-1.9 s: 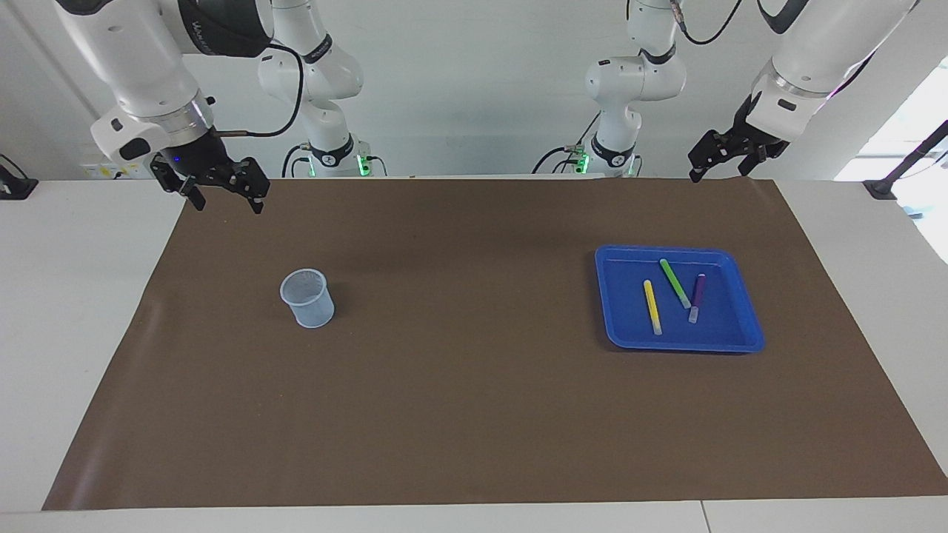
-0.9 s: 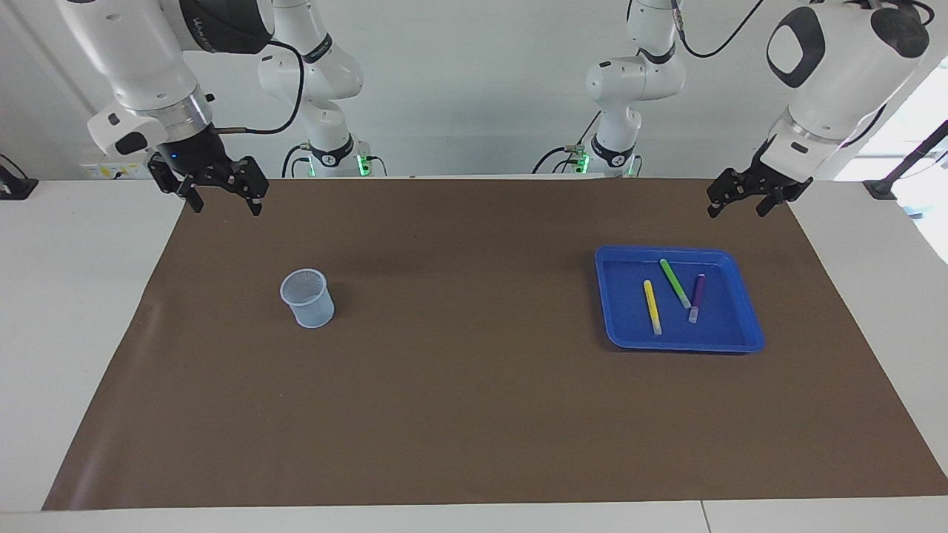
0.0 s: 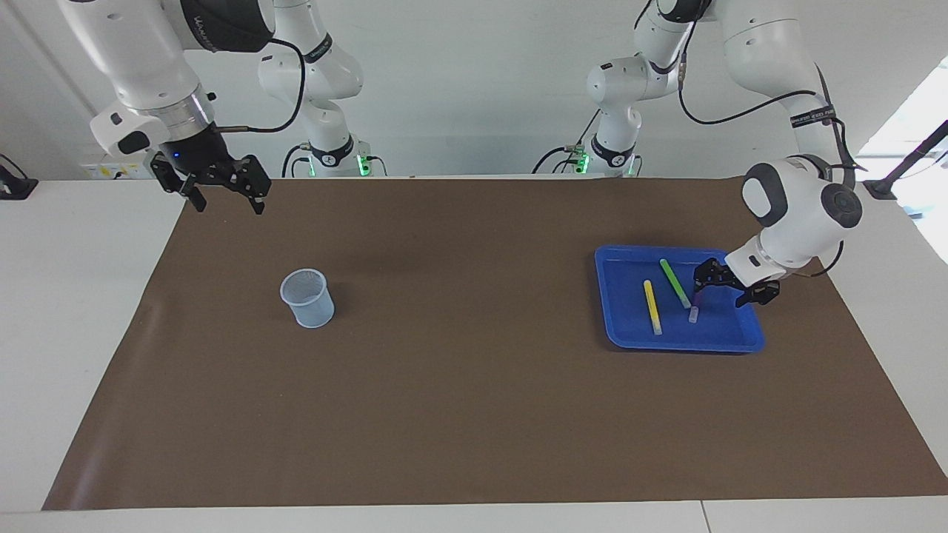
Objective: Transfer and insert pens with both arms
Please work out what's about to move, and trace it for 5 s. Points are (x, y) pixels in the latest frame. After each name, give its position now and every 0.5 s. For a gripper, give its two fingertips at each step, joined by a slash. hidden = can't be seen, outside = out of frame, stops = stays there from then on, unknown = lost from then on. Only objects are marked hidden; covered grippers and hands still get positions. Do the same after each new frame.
purple pen: (696, 298) (696, 298) (696, 298) (696, 298) (701, 300) (694, 296) (658, 273) (621, 250) (577, 231) (534, 222) (531, 219)
robot's left gripper: (699, 292)/(735, 306) (700, 295)/(730, 308) (698, 298)/(726, 310) (696, 300)/(722, 311) (704, 307)/(711, 310) (704, 306)/(711, 309) (702, 278)/(710, 279) (623, 252)/(628, 248) (573, 247)/(574, 240) (541, 234)/(540, 227) (536, 230)/(535, 223)
robot's right gripper: (204, 207)/(258, 209) (204, 207)/(258, 209) (204, 207)/(258, 209) (204, 207)/(258, 209) (204, 207)/(258, 209) (204, 207)/(259, 209) (210, 207)/(264, 209) (278, 205)/(327, 196) (410, 196)/(453, 175) (478, 201)/(520, 180) (495, 225)/(536, 206)

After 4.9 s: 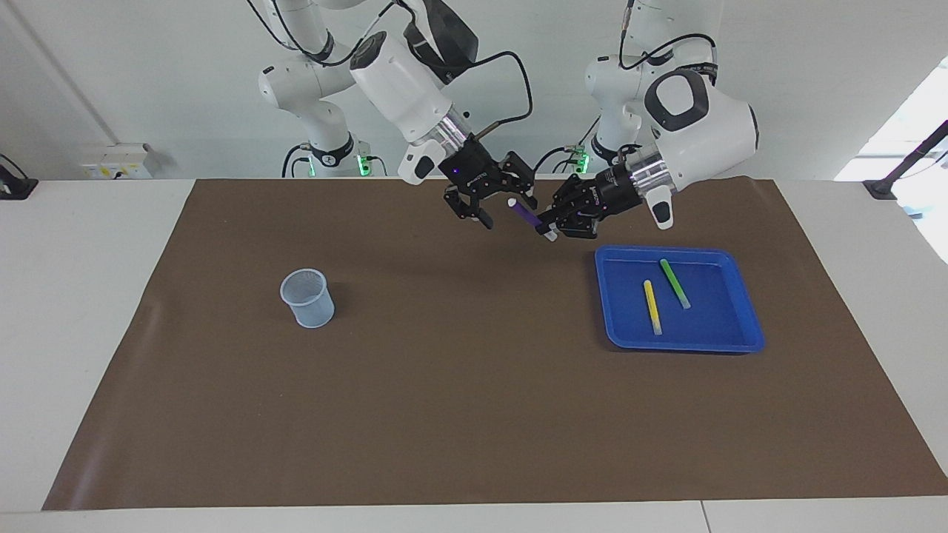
purple pen: (532, 219) (530, 218) (530, 218) (530, 219) (516, 223) (468, 239) (398, 260) (331, 274) (295, 278) (299, 288) (303, 295)
robot's left gripper: (538, 231)/(536, 224) (535, 230)/(534, 223) (536, 231)/(534, 224) (536, 231)/(534, 224) (536, 232)/(534, 221) (553, 240)/(548, 208) (600, 248)/(615, 230) (656, 267)/(690, 261) (675, 301)/(711, 297) (674, 306)/(706, 303) (672, 301)/(699, 298)
robot's right gripper: (492, 225)/(533, 207) (497, 222)/(538, 202) (499, 217)/(538, 198) (518, 214)/(527, 210) (516, 214)/(524, 210) (440, 238)/(448, 235) (356, 262)/(365, 261) (278, 266)/(287, 265) (285, 272)/(294, 271) (293, 284)/(302, 283) (296, 289)/(304, 288)

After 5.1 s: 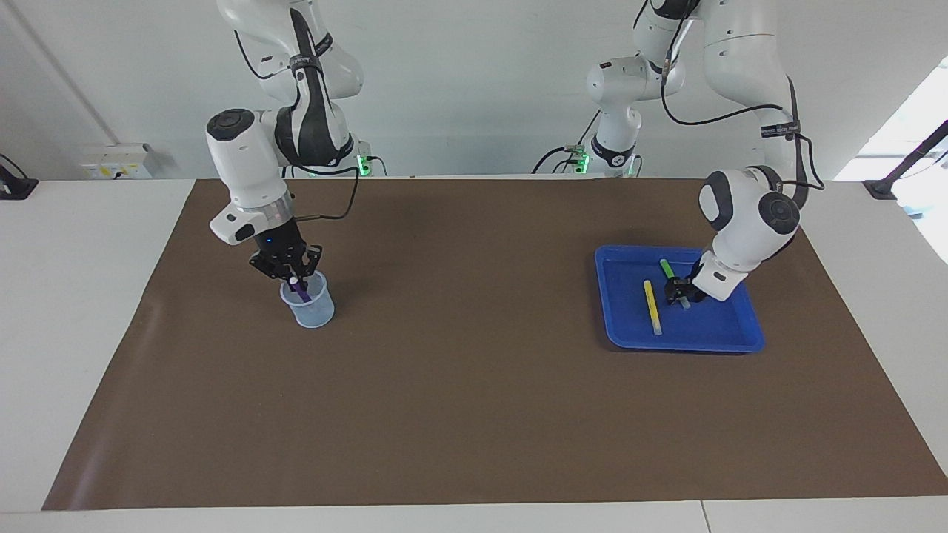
green pen: (674, 283) (677, 283) (668, 276) (627, 253) (582, 231) (544, 222) (512, 215) stops
robot's left gripper: (672, 301)/(698, 298) (682, 300)/(688, 299) (692, 293)/(699, 292) (654, 271)/(659, 268) (594, 252)/(595, 246) (541, 239)/(541, 233) (522, 234)/(521, 228) stops
robot's right gripper: (294, 289)/(306, 288) (275, 283)/(316, 279) (248, 234)/(298, 230) (223, 208)/(278, 207) (252, 206)/(304, 204) (359, 205)/(402, 186) (435, 201)/(476, 179) (468, 211)/(509, 190) (480, 227)/(521, 208) (474, 205)/(516, 186) (475, 212)/(516, 192)

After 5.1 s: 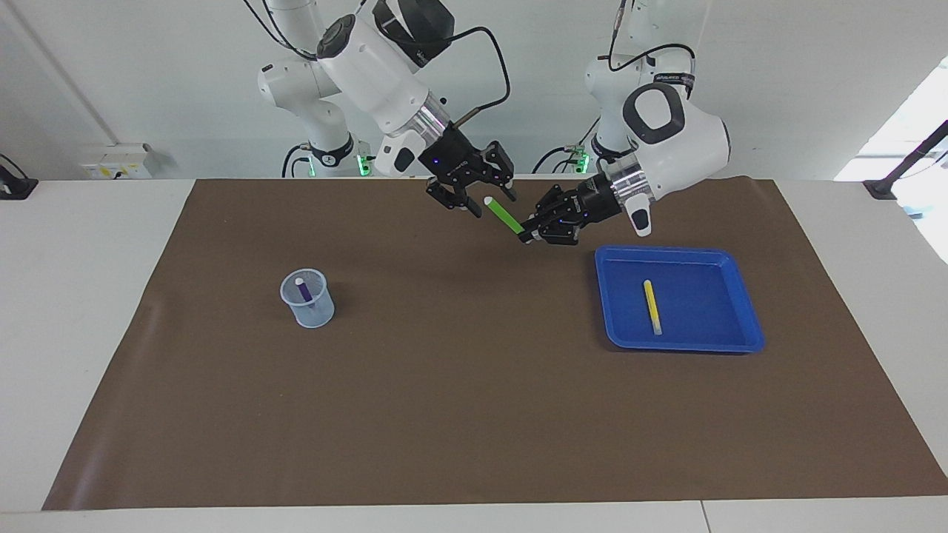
green pen: (510, 221) (509, 223) (490, 234) (405, 246) (325, 250) (310, 261) (309, 261) (307, 278) (308, 286) stops
robot's left gripper: (521, 239)/(519, 233) (521, 240)/(519, 233) (529, 249)/(522, 228) (549, 256)/(544, 228) (628, 261)/(647, 247) (653, 281)/(690, 277) (641, 298)/(677, 296) (639, 301)/(669, 300) (638, 301)/(663, 300) (646, 301)/(652, 301) (653, 297)/(660, 297)
robot's right gripper: (480, 213)/(514, 197) (494, 214)/(502, 210) (482, 222)/(490, 219) (396, 240)/(405, 239) (314, 243)/(323, 242) (299, 250)/(308, 249) (299, 251)/(308, 250) (295, 267)/(303, 266) (296, 277)/(304, 277) (296, 281)/(304, 280) (282, 280)/(315, 278)

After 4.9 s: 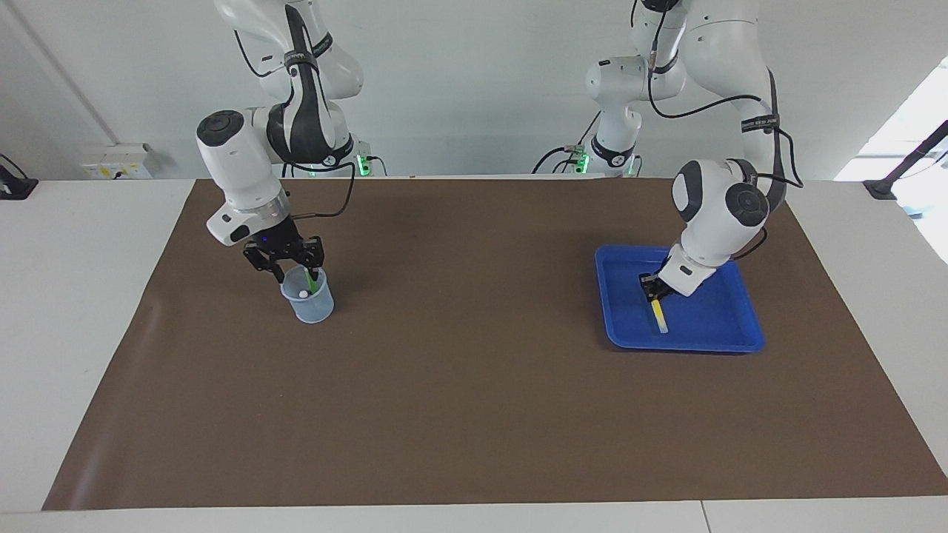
yellow pen: (656, 305) (670, 290) (652, 273) (603, 251) (557, 235) (519, 219) (517, 220) (517, 219) (517, 219) (500, 223) (422, 240)
robot's left gripper: (651, 298)/(658, 298) (664, 281)/(671, 281) (639, 266)/(644, 263) (598, 251)/(599, 244) (554, 236)/(553, 229) (514, 222)/(511, 215) (514, 223)/(511, 216) (513, 222)/(511, 215) (513, 223)/(510, 216) (514, 223)/(510, 214) (545, 237)/(529, 201)
robot's right gripper: (284, 280)/(314, 278) (269, 275)/(313, 272) (250, 238)/(299, 233) (229, 216)/(285, 213) (341, 212)/(388, 194) (434, 203)/(479, 181) (462, 215)/(507, 194) (481, 222)/(525, 202) (498, 220)/(512, 214) (503, 218)/(511, 214) (433, 239)/(442, 236)

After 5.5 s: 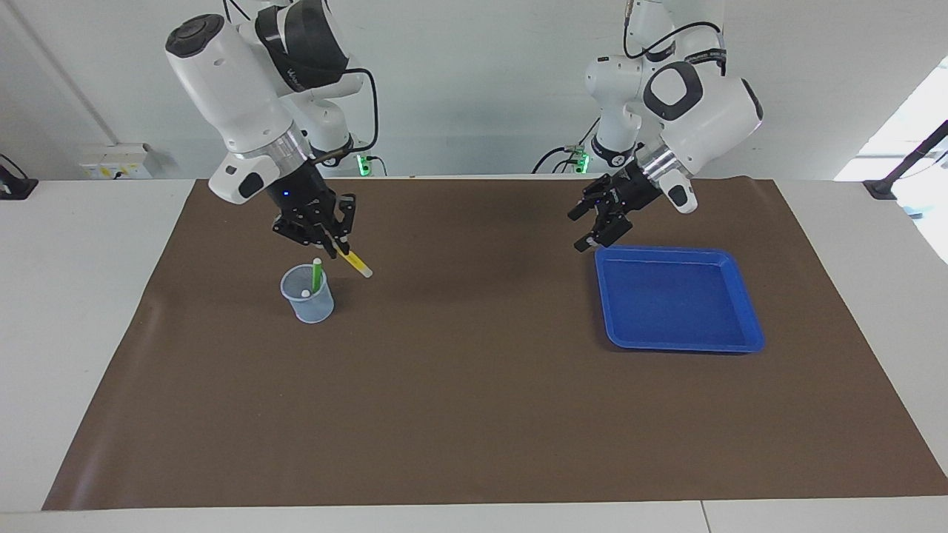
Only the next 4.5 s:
yellow pen: (348, 256) (284, 267) (281, 272) (287, 285) (290, 290) stops
robot's left gripper: (585, 248)/(583, 221) (643, 239)/(669, 225) (695, 210)/(741, 202) (704, 180)/(754, 177) (701, 187)/(751, 184) (697, 188)/(749, 187) (701, 188)/(752, 186) stops
robot's right gripper: (326, 255)/(335, 253) (269, 263)/(278, 261) (271, 270)/(280, 268) (278, 283)/(287, 281) (281, 290)/(289, 288) (270, 291)/(298, 284) (236, 276)/(286, 266) (213, 229)/(268, 225) (217, 205)/(273, 206) (208, 206)/(263, 208)

